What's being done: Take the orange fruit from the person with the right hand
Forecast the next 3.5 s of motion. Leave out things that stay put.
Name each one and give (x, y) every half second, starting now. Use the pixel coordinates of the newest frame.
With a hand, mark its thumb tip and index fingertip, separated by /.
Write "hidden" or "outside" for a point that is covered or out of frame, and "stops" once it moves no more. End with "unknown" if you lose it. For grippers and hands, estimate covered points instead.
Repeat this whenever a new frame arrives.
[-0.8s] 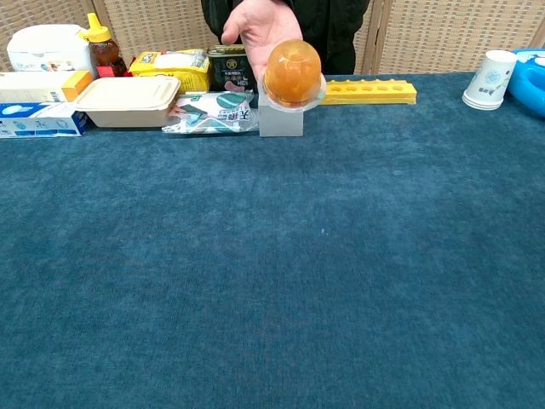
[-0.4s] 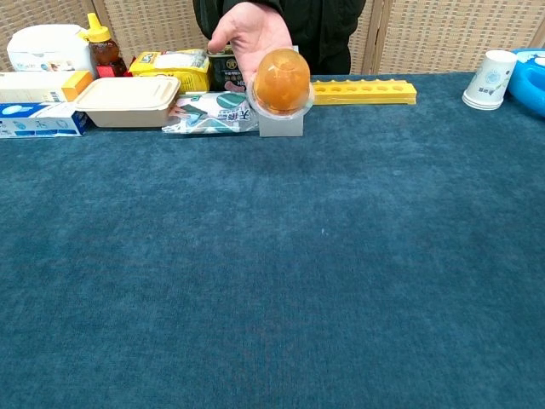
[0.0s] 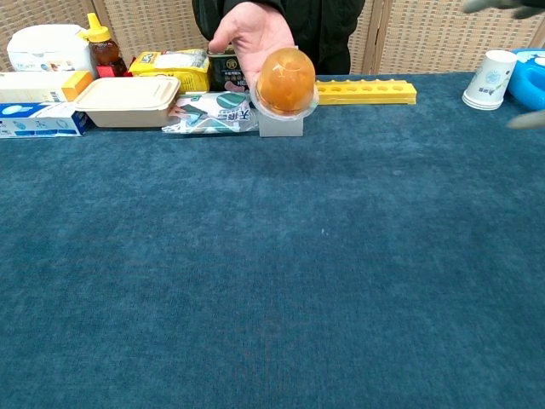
orange fruit jelly cup: (285, 84) (291, 85) (294, 75) (304, 61) (353, 67) (386, 149) (372, 185) (371, 186)
human hand: (213, 50)/(266, 107) (215, 54)/(272, 108) (214, 52)/(275, 104) (212, 47)/(279, 98) (204, 35)/(278, 94) (177, 26)/(248, 88) (174, 21)/(244, 82) (178, 22)/(248, 84)
five-fingered robot hand: (509, 124)/(465, 9) (370, 116)/(334, 37) (322, 100)/(298, 39) (311, 82)/(297, 32) (364, 90)/(341, 37) (405, 160)/(376, 113) (439, 179)/(400, 120) (495, 173)/(449, 98)

